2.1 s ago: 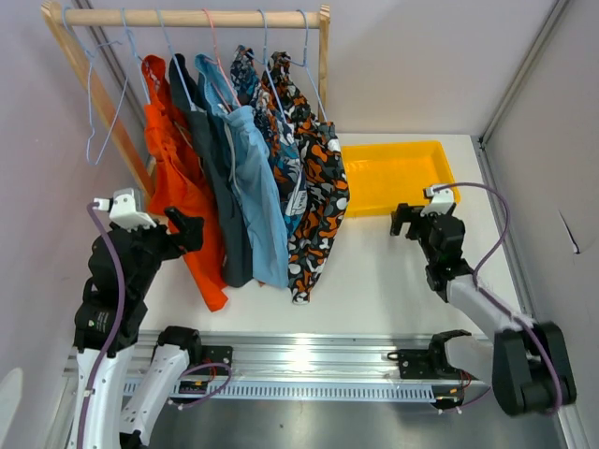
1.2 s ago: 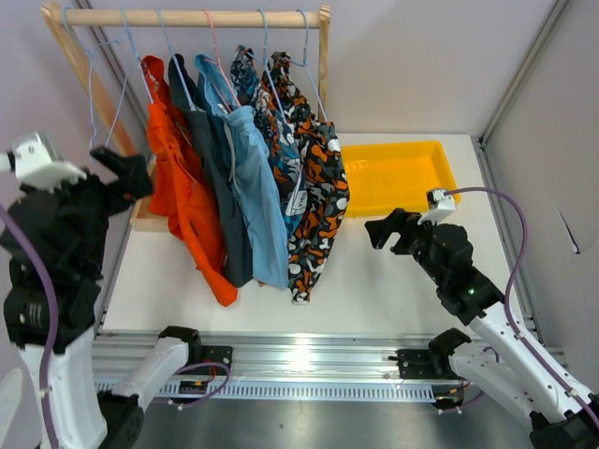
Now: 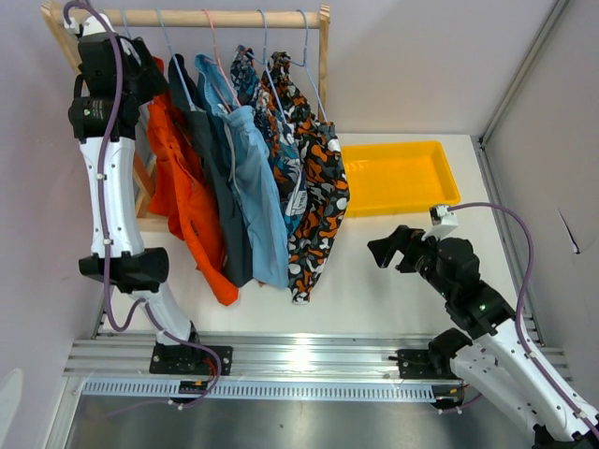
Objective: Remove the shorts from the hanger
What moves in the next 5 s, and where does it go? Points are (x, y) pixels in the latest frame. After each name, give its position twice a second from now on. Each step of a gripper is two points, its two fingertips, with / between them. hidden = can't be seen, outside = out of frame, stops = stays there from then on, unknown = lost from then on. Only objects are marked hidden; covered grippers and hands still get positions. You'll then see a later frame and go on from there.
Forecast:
orange shorts: (186, 187) (182, 187) (175, 179) (167, 170) (162, 165) (161, 169) (161, 176) (164, 195) (173, 215) (194, 221) (201, 231)
blue wire hanger: (144, 82) (139, 82) (132, 79) (125, 75) (119, 74) (118, 79) (117, 86) (120, 112) (134, 135) (147, 179) (161, 209)
robot's left gripper: (127, 93)/(157, 78) (144, 84)/(144, 84) (132, 75)/(132, 75) (119, 71)/(119, 71) (125, 79)/(125, 79) (123, 85)/(123, 85) (124, 88)/(124, 88) (120, 96)/(120, 96) (139, 123)/(139, 123) (145, 159)/(145, 159) (171, 210)/(171, 210)
robot's right gripper: (369, 243)/(396, 244) (368, 246)/(395, 247) (352, 226)/(381, 221) (234, 216)/(266, 186) (125, 262)/(159, 220) (138, 226)/(176, 193) (154, 222)/(154, 222) (164, 295)/(164, 295) (163, 247)/(163, 247) (202, 232)/(202, 232) (221, 240)/(221, 240)

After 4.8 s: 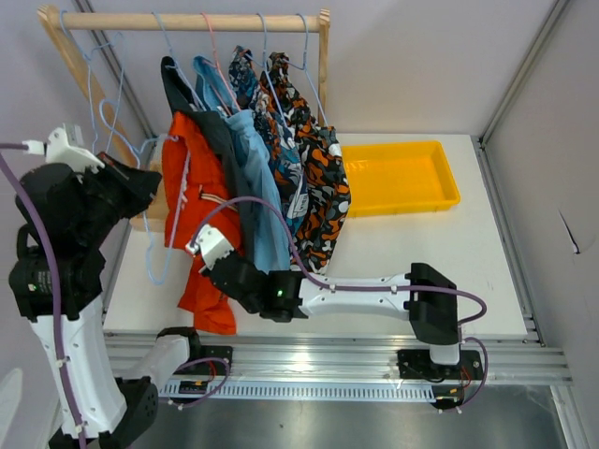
orange shorts: (201, 223) (201, 244) (204, 252) (308, 301) (396, 236) (383, 242) (384, 239) (392, 228) (418, 186) (419, 156) (401, 171)
blue wire hanger: (153, 191) (173, 235) (156, 228) (136, 143) (130, 96) (132, 78) (137, 80) (134, 84) (129, 84) stops
robot's left gripper: (159, 173)/(159, 173) (183, 232)/(183, 232) (156, 216)/(156, 216) (139, 137)/(139, 137) (131, 87)/(131, 87) (134, 65)/(134, 65) (142, 86)/(146, 85) (128, 101)/(158, 89) (123, 127)/(160, 112) (138, 167)/(174, 154) (130, 159)/(167, 145)
robot's right gripper: (218, 257)/(218, 257) (218, 228)/(218, 228) (247, 270)/(247, 270) (318, 202)/(318, 202) (413, 136)/(413, 136) (418, 157)/(418, 157) (416, 163)/(416, 163) (429, 155)/(429, 155) (472, 68)/(472, 68) (460, 14)/(460, 14) (381, 133)/(408, 141)

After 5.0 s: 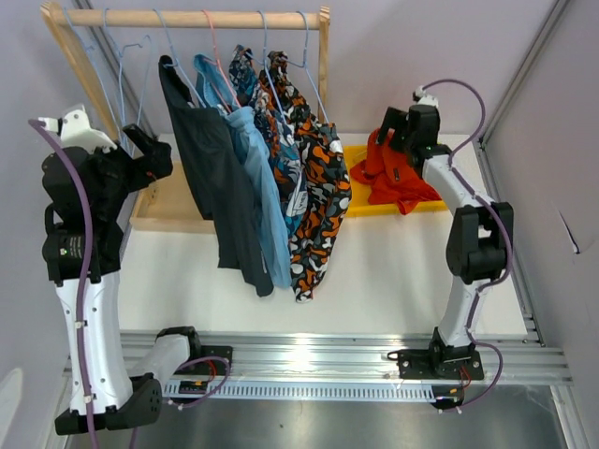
dark grey shorts: (217, 178) (217, 178) (217, 178) (216, 176) (209, 169) (198, 164) (193, 169) (195, 170) (210, 189) (219, 217) (224, 231)
blue wire hanger: (184, 82) (184, 82) (184, 82) (188, 81) (183, 73) (166, 68) (161, 72) (162, 75) (167, 91) (169, 139) (151, 166)
robot's left gripper: (130, 159)/(167, 145) (161, 100)/(196, 86) (182, 94)/(207, 82) (196, 87)/(200, 85) (193, 83)/(193, 83) (172, 73)/(172, 73) (173, 90)/(173, 90) (177, 95)/(177, 95) (179, 93)/(179, 93) (180, 124)/(180, 124) (155, 165)/(155, 165)
robot's right gripper: (380, 133)/(408, 142) (395, 140)/(423, 151) (399, 170)/(429, 179) (391, 179)/(422, 186) (357, 183)/(391, 181) (224, 190)/(263, 166) (185, 217)/(221, 194) (188, 205)/(188, 205) (214, 254)/(214, 254) (211, 227)/(211, 227) (233, 212)/(233, 212)

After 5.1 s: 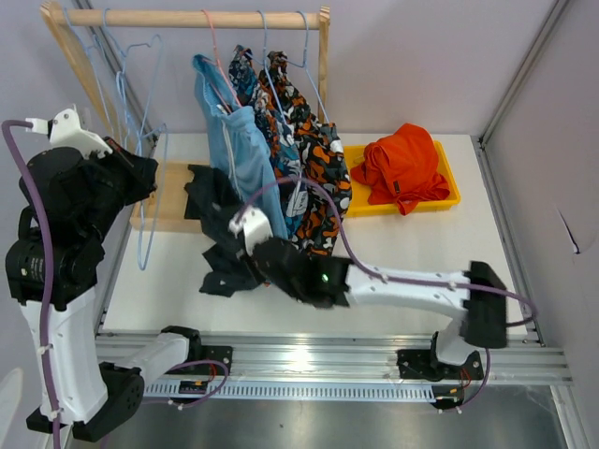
dark grey shorts: (225, 234) (306, 245) (388, 166) (392, 129) (380, 174) (379, 180) stops
light blue shorts: (245, 180) (245, 180) (245, 180) (245, 180) (245, 180) (245, 180) (245, 180) (245, 180) (245, 180) (243, 177) (234, 169)
blue wire hanger: (143, 170) (157, 164) (160, 163) (163, 163) (162, 123) (160, 88) (157, 79) (164, 82) stops
pink wire hanger: (223, 80) (223, 80) (223, 80) (223, 80) (223, 80) (223, 80) (223, 80) (223, 80) (223, 80) (224, 76) (216, 66)
robot's left gripper: (155, 160)/(155, 160) (168, 155)/(168, 155) (168, 154)/(168, 154) (172, 157)/(172, 157) (170, 116)/(170, 116) (167, 81)/(167, 81) (162, 95)/(174, 91) (177, 85)/(206, 76) (219, 90)/(244, 83) (240, 90)/(240, 90) (226, 72)/(226, 72)
robot's right gripper: (247, 252)/(247, 252) (388, 150)/(388, 150) (428, 38)/(428, 38) (430, 40)/(430, 40) (376, 159)/(404, 165) (363, 184)/(393, 187) (344, 209)/(376, 207) (354, 206)/(387, 205) (368, 209)/(402, 208) (377, 211)/(412, 211) (322, 196)/(358, 181)

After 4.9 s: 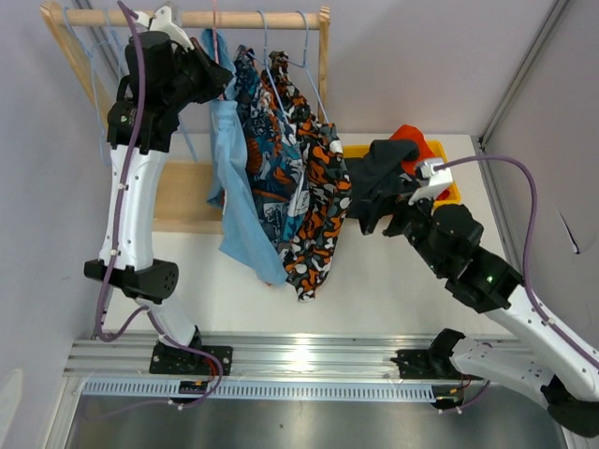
light blue shorts: (236, 170) (229, 166) (225, 165) (221, 183) (223, 205) (232, 213) (238, 240) (243, 277) (295, 256) (414, 170) (425, 111)
pink wire hanger: (218, 65) (209, 68) (201, 73) (194, 86) (191, 115) (179, 153) (174, 123) (175, 80) (185, 81) (192, 84) (185, 84)
robot's left gripper: (231, 75)/(231, 75) (218, 76)/(218, 76) (216, 90)/(216, 90) (207, 96)/(207, 96) (201, 92)/(201, 92) (197, 168)/(197, 168) (179, 114)/(179, 114) (183, 65)/(183, 65) (194, 83)/(194, 83) (186, 117)/(215, 102) (192, 139)/(220, 127)
robot's right gripper: (355, 201)/(390, 194) (221, 211)/(258, 185) (218, 203)/(222, 200) (223, 265)/(224, 264) (228, 283)/(228, 283) (232, 175)/(232, 175) (252, 291)/(252, 291) (276, 319)/(277, 319) (308, 244)/(308, 244) (469, 26)/(470, 26) outside

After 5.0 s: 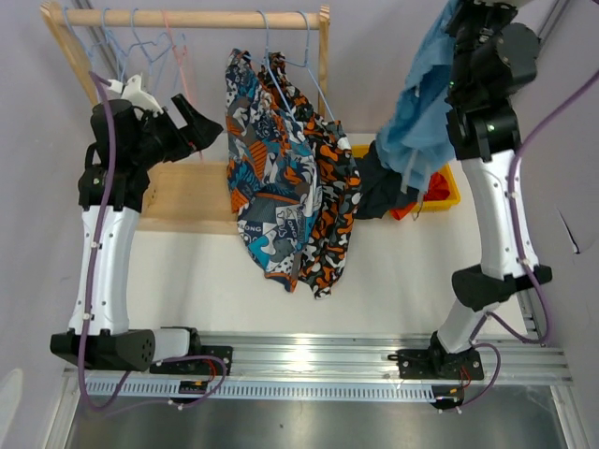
light blue shorts: (424, 110) (397, 141) (385, 155) stops
teal and orange patterned shorts: (271, 170) (271, 170) (271, 170) (271, 170) (268, 169) (255, 163) (244, 161) (240, 161) (239, 162) (235, 166) (238, 178)
blue wire hanger: (270, 80) (270, 80) (270, 79) (272, 79) (270, 74) (256, 66) (240, 67) (227, 68) (223, 70) (218, 74) (212, 120)
robot's left gripper: (192, 139)/(220, 127) (195, 129)/(223, 119) (233, 86)/(260, 78) (266, 90)/(291, 78) (288, 83)/(288, 83) (272, 70)/(272, 70) (259, 73)/(259, 73) (248, 75)/(248, 75) (245, 76)/(245, 76) (236, 77)/(236, 77) (241, 108)/(241, 108)
robot's right gripper: outside (394, 106)/(404, 107) (395, 153)/(428, 163) (416, 187)/(449, 197) (411, 196)/(443, 204) (345, 175)/(379, 164) (243, 208)/(276, 184) (251, 204)/(263, 196) (259, 233)/(259, 233) (270, 268)/(270, 268) (259, 209)/(259, 209)

